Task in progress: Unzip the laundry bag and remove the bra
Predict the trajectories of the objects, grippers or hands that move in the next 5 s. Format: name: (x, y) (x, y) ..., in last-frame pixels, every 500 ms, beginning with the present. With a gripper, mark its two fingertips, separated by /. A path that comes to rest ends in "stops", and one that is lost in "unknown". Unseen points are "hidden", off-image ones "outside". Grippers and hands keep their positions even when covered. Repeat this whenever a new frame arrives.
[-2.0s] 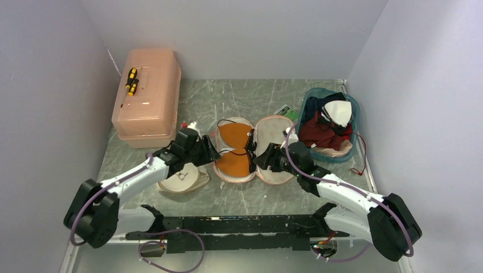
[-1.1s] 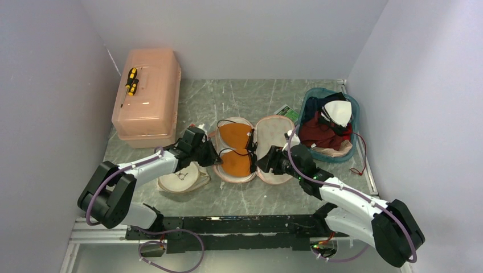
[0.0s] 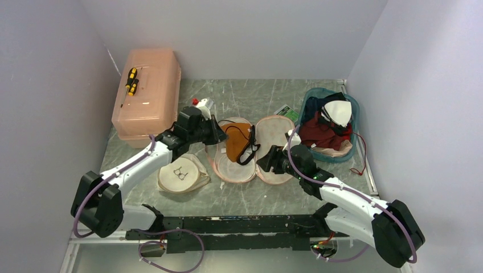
orange bra with black straps: (239, 142) (242, 140) (244, 135) (246, 129) (247, 128) (246, 129) stops
robot's left gripper: (228, 137)/(228, 137) (235, 132)/(235, 132) (239, 127)/(239, 127) (243, 119)/(243, 119) (234, 114)/(234, 114) (229, 123)/(229, 123) (227, 132)/(227, 132) (229, 135)/(230, 134) (229, 125)/(236, 123) (239, 139)/(243, 137) (237, 136)/(242, 134)
robot's right gripper: (257, 161)/(268, 162) (259, 160)/(269, 159) (261, 159)/(271, 158) (261, 162)/(271, 161) (261, 165)/(271, 164) (260, 160)/(273, 160) (258, 149)/(271, 152) (259, 144)/(273, 148) (260, 142)/(274, 145) (259, 147)/(273, 149) (260, 140)/(274, 143)

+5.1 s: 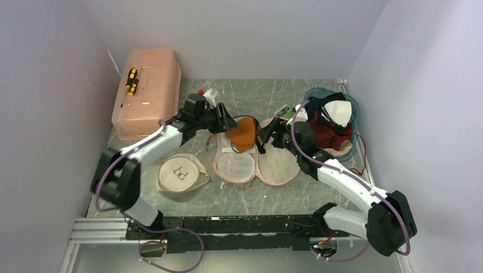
orange bra with black straps: (244, 132) (244, 132) (243, 133) (243, 133) (242, 134) (243, 128) (268, 114) (300, 99) (333, 83) (332, 102) (328, 123)
robot's left gripper: (232, 129)/(239, 126) (191, 154)/(208, 149) (173, 159)/(191, 154) (173, 160)/(191, 154) (173, 160)/(191, 155) (174, 161)/(192, 155) (177, 160)/(196, 154) (184, 157)/(201, 151) (190, 155)/(207, 149) (198, 158)/(213, 152) (202, 159)/(216, 153)
robot's right gripper: (258, 131)/(272, 135) (254, 130)/(267, 132) (247, 129)/(259, 132) (245, 134)/(255, 136) (245, 136)/(250, 137) (249, 129)/(250, 130) (260, 121)/(261, 121) (289, 107)/(290, 107) (338, 89)/(339, 90) (341, 123)/(341, 123) (333, 128)/(333, 129)

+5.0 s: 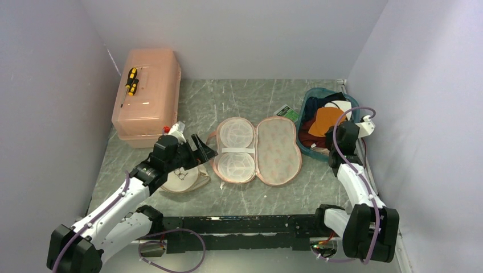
robot's left gripper: (202, 159)/(216, 153) (203, 161)/(217, 155) (204, 163)/(217, 157) (202, 165)/(216, 159) (201, 166)/(215, 160) (200, 167)/(214, 160) (199, 170)/(214, 162) (205, 160)/(219, 154) stops
robot's right gripper: (332, 128)/(333, 129) (327, 133)/(336, 144) (338, 115)/(351, 133) (317, 127)/(321, 131) (325, 131)/(328, 135) (322, 124)/(331, 138) (294, 127)/(308, 134) (288, 158)/(304, 167) (285, 159)/(301, 169) (280, 159)/(294, 166) (279, 162)/(292, 172)

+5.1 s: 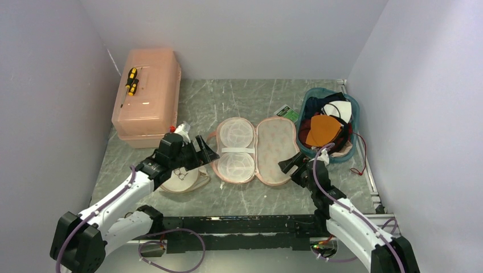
pink patterned clamshell laundry bag: (256, 151) (255, 150) (251, 149) (245, 148) (237, 148) stops
robot's left gripper: (204, 162)/(218, 156) (203, 161)/(218, 156) (204, 162)/(218, 156) (204, 162)/(218, 157) (199, 162)/(214, 156) (191, 165)/(207, 158) (191, 167)/(207, 160) (213, 162)/(224, 155) (217, 164)/(225, 157) (214, 168)/(223, 160) (217, 168)/(223, 163)
robot's right gripper: (280, 163)/(292, 172) (281, 154)/(288, 158) (273, 149)/(279, 150) (260, 142)/(264, 141) (240, 149)/(241, 148) (226, 161)/(228, 159) (222, 162)/(236, 150) (256, 164)/(270, 161) (254, 161)/(268, 159) stops

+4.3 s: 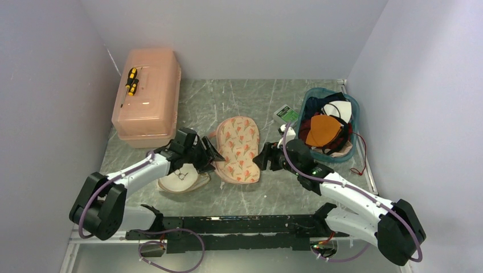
robot's left gripper: (215, 168)/(224, 160) (215, 169)/(223, 162) (220, 165)/(220, 165) (217, 153)/(217, 153) (210, 167)/(212, 166) (217, 138)/(220, 137) (222, 159)/(222, 159) (221, 155)/(221, 155) (200, 149)/(209, 146) (184, 157)/(197, 153) (182, 160)/(194, 156)
robot's right gripper: (254, 159)/(267, 157) (253, 159)/(266, 157) (253, 158)/(267, 156) (255, 157)/(268, 155) (255, 158)/(268, 156) (255, 152)/(269, 149) (252, 160)/(265, 159) (253, 153)/(267, 155) (251, 149)/(265, 152) (241, 147)/(251, 149) (252, 145)/(254, 145)

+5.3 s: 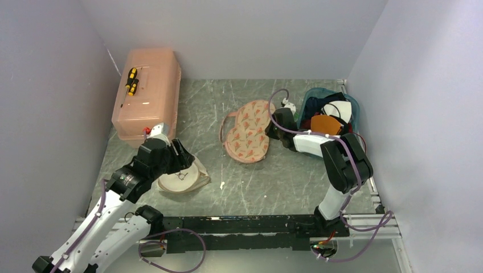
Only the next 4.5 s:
robot's left gripper: (181, 161)/(193, 157) (180, 162)/(192, 158) (174, 152)/(191, 147) (159, 137)/(182, 130) (162, 137)/(185, 135) (159, 137)/(183, 135) (160, 135)/(183, 133) (163, 143)/(185, 140) (151, 104)/(176, 101) (157, 116)/(181, 115)
robot's right gripper: (265, 130)/(268, 131) (256, 119)/(273, 122) (264, 131)/(282, 127) (277, 133)/(294, 133) (290, 106)/(314, 115) (281, 112)/(304, 118) (293, 117)/(317, 124) (293, 116)/(316, 124) (284, 96)/(310, 102) (280, 98)/(305, 99)

